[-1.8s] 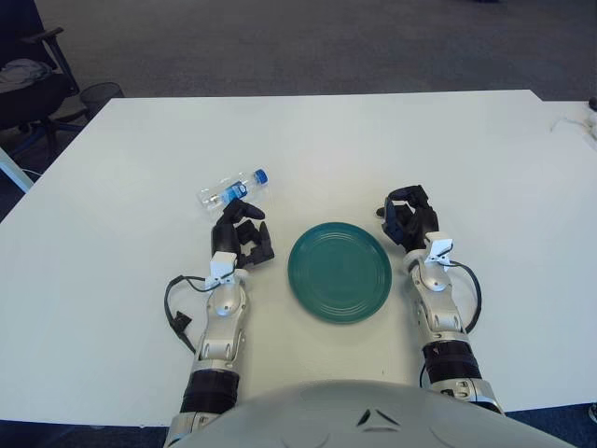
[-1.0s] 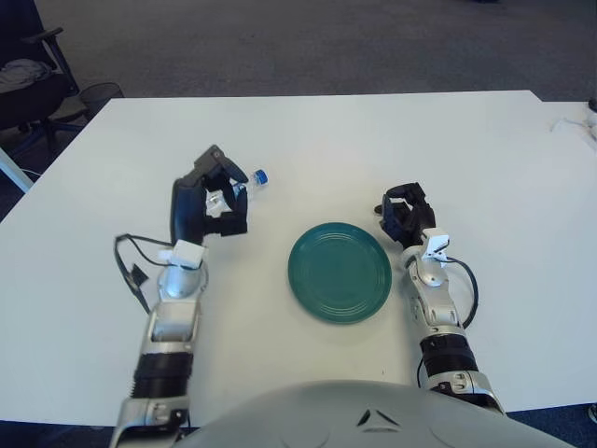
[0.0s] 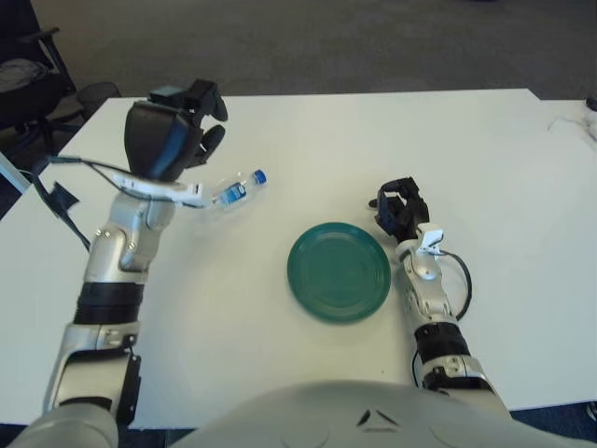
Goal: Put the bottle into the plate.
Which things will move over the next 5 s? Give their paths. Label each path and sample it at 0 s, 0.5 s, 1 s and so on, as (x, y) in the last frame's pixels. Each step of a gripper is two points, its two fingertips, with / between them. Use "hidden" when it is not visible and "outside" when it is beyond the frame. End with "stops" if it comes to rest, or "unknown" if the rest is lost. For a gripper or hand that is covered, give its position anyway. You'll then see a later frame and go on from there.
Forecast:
left gripper: (222, 127)/(226, 119) (228, 177)/(241, 138) (233, 207)/(252, 152) (235, 205)/(250, 154) (235, 201)/(244, 151) (234, 201)/(241, 152) (232, 201)/(238, 153) (235, 201)/(239, 159) (235, 201)/(240, 164) (233, 201)/(237, 169) (234, 201)/(237, 171)

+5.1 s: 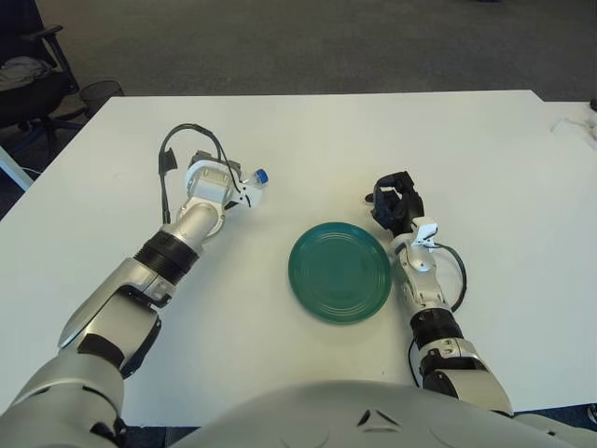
clear plastic bottle with blue cap: (232, 190) (229, 189) (232, 189) (233, 190) (235, 189) (236, 188) (235, 186) (235, 184) (234, 183) (242, 182) (248, 183)
left gripper: (234, 201)/(238, 172) (232, 200)/(234, 172) (234, 200)/(236, 172) (235, 198)/(239, 173) (237, 195)/(242, 172) (240, 191)/(243, 171) (250, 184)/(243, 171) (251, 184)/(244, 170) (251, 184)/(244, 169) (255, 187)/(248, 167) (257, 188)/(252, 169)

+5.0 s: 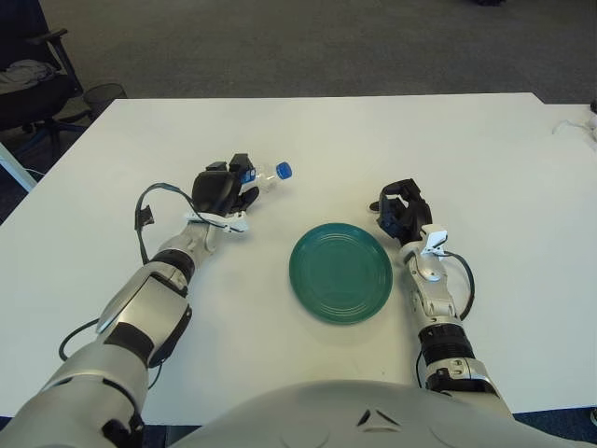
clear plastic bottle with blue cap: (248, 183) (256, 183) (264, 179) (314, 189) (364, 198) (404, 284) (284, 325) (227, 288) (188, 281) (186, 280) (183, 279)
left gripper: (257, 188)/(252, 169) (263, 188)/(259, 169) (271, 186)/(268, 166) (290, 166)/(291, 152) (309, 146)/(314, 138) (332, 156)/(340, 158) (340, 202)/(349, 205) (334, 228)/(338, 232) (331, 231)/(335, 235) (329, 223)/(333, 227) (327, 215)/(332, 219)

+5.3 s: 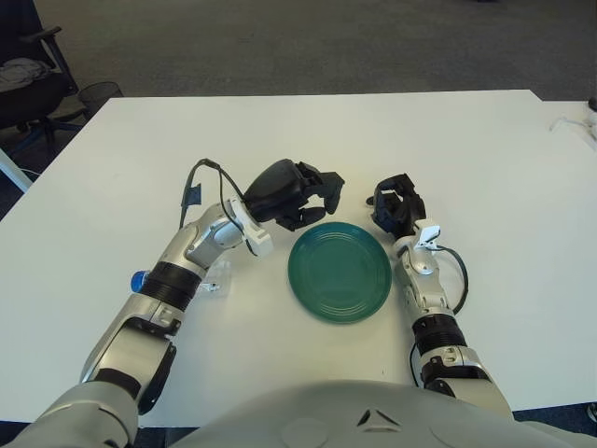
left gripper: (326, 211)/(331, 214) (294, 190)/(309, 177) (266, 188)/(296, 153) (251, 194)/(294, 147) (221, 217)/(270, 172) (189, 253)/(242, 202) (169, 275)/(225, 214) (160, 291)/(213, 223) (158, 298)/(216, 227) (161, 302)/(216, 232) (170, 302)/(213, 237)

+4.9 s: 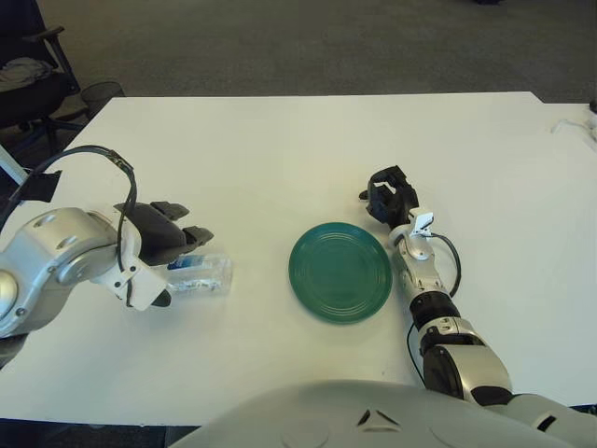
clear plastic bottle with blue cap: (184, 276) (184, 276) (184, 276) (183, 280) (182, 284) (185, 270) (188, 256) (203, 247) (221, 240) (229, 220) (248, 182)
left gripper: (169, 302)/(213, 236) (178, 303)/(215, 240) (191, 308)/(220, 248) (197, 309)/(222, 252) (203, 311)/(224, 257) (208, 295)/(224, 246) (212, 279)/(224, 235) (226, 270)/(235, 228) (238, 267)/(248, 225) (244, 246)/(256, 205) (261, 209)/(274, 166)

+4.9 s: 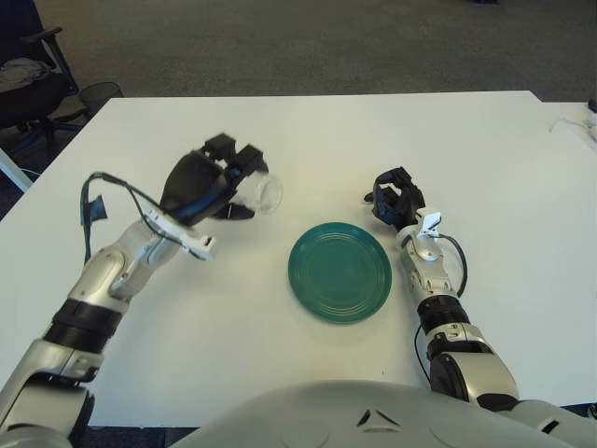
clear plastic bottle with blue cap: (241, 188) (275, 158) (293, 175) (308, 196) (321, 220) (328, 233) (328, 237) (331, 242) (336, 253) (341, 261) (347, 270)
left gripper: (255, 214)/(267, 172) (285, 188)/(302, 141) (298, 205)/(324, 161) (310, 227)/(338, 186) (321, 250)/(349, 212) (326, 259)/(356, 225) (324, 262)/(357, 230) (323, 267)/(359, 237) (324, 278)/(363, 248) (327, 288)/(368, 258) (330, 298)/(372, 268)

